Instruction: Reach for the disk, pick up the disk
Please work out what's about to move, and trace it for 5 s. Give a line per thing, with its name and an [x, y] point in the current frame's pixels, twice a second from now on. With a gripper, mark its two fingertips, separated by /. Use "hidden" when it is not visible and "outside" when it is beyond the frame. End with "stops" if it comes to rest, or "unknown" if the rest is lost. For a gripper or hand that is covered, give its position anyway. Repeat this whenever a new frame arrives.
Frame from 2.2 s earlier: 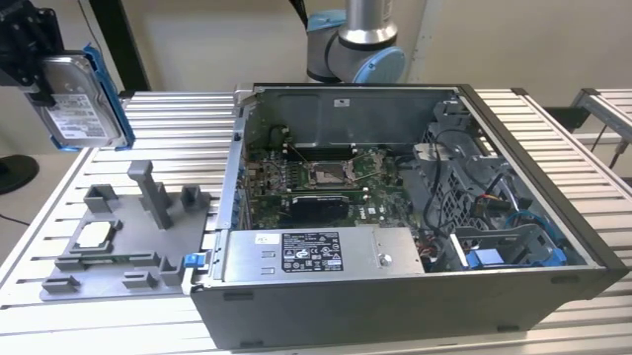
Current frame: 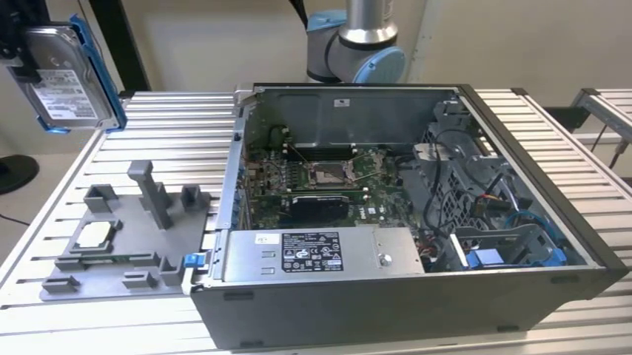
hard disk in blue caddy: [65, 77] [62, 71] [59, 65] [56, 58] [52, 50] [50, 45] [48, 42] [48, 40] [48, 40] [55, 40] [64, 40]
gripper: [41, 76]/[41, 76] [38, 71]/[38, 71] [35, 65]/[35, 65] [30, 56]/[30, 56] [24, 47]/[24, 47] [20, 39]/[20, 39] [18, 37]/[18, 37] [18, 36]/[18, 36] [20, 36]/[20, 36] [27, 36]/[27, 36] [38, 36]/[38, 36]

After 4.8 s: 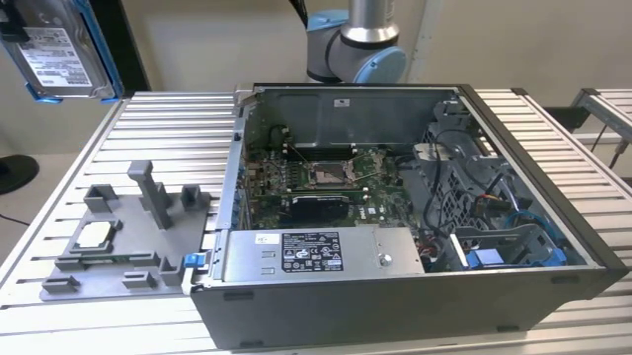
hard disk in blue caddy: [58, 40] [72, 40] [81, 40] [91, 40] [100, 40] [112, 40] [126, 40] [141, 40] [155, 40] [171, 40] [187, 40]
gripper: [33, 36]/[33, 36] [44, 36]/[44, 36] [55, 36]/[55, 36] [65, 36]/[65, 36] [76, 36]/[76, 36] [89, 36]/[89, 36] [103, 36]/[103, 36] [119, 36]/[119, 36] [136, 36]/[136, 36] [153, 36]/[153, 36] [172, 36]/[172, 36]

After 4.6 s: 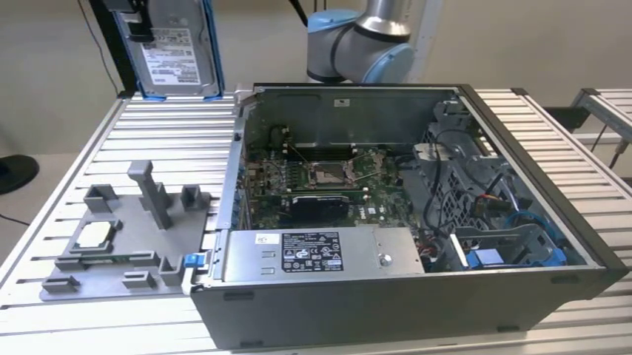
hard disk in blue caddy: [174, 40] [191, 40] [208, 40] [226, 40] [245, 40] [263, 40] [278, 39] [290, 39] [308, 39] [326, 39] [343, 39]
gripper: [157, 36]/[157, 36] [175, 36]/[175, 36] [194, 36]/[194, 36] [226, 37]/[226, 37] [243, 37]/[243, 37] [256, 37]/[256, 37] [266, 37]/[266, 37] [280, 37]/[280, 37] [298, 37]/[298, 37] [315, 37]/[315, 37] [333, 37]/[333, 37]

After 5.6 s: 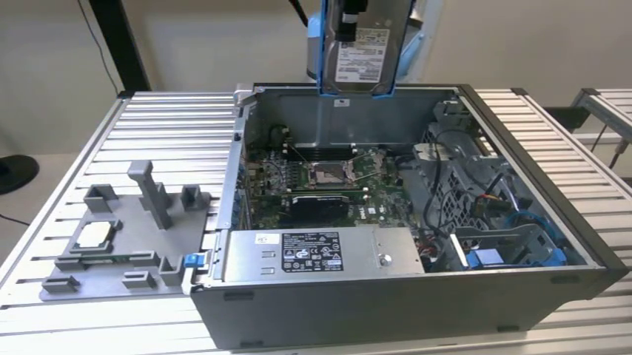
hard disk in blue caddy: [364, 39] [381, 39] [396, 39] [409, 39] [422, 39] [440, 39] [451, 39] [457, 38] [461, 38] stops
gripper: [354, 37]/[354, 37] [370, 37]/[370, 37] [386, 37]/[386, 37] [399, 38]/[399, 38] [414, 38]/[414, 38] [428, 38]/[428, 38] [439, 38]/[439, 38] [449, 38]/[449, 38] stops

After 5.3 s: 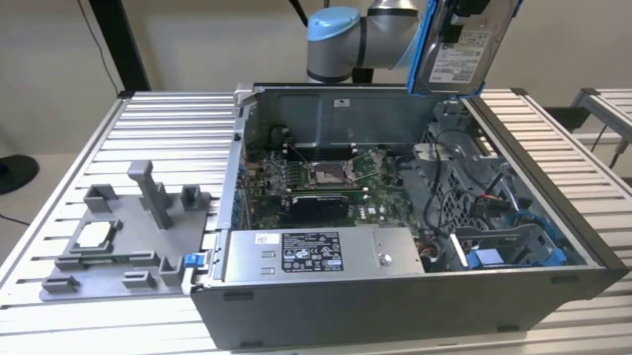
hard disk in blue caddy: [463, 39] [466, 42] [470, 45] [475, 49] [480, 53] [485, 56] [490, 60] [497, 65] [503, 70] [509, 75] [516, 80]
gripper: [451, 39]/[451, 39] [453, 41]/[453, 41] [457, 44]/[457, 44] [461, 49]/[461, 49] [465, 53]/[465, 53] [469, 57]/[469, 57] [474, 62]/[474, 62] [479, 68]/[479, 68] [485, 75]/[485, 75] [491, 81]/[491, 81] [496, 87]/[496, 87]

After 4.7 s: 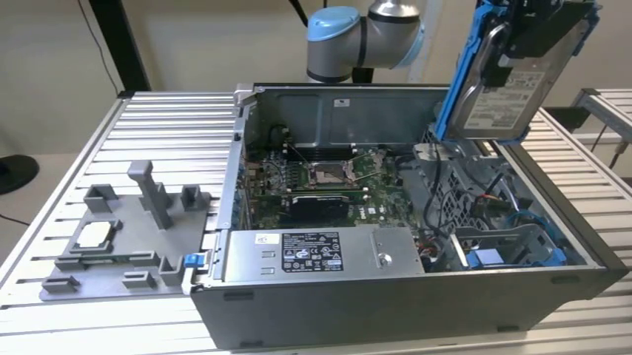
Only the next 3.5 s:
hard disk in blue caddy: [512, 77] [519, 83] [525, 88] [531, 93] [536, 97] [545, 106] [557, 120] [564, 128]
gripper: [493, 83]/[493, 83] [499, 89]/[499, 89] [504, 96]/[504, 96] [509, 101]/[509, 101] [513, 105]/[513, 105] [521, 115]/[521, 115] [535, 131]/[535, 131] [544, 142]/[544, 142]

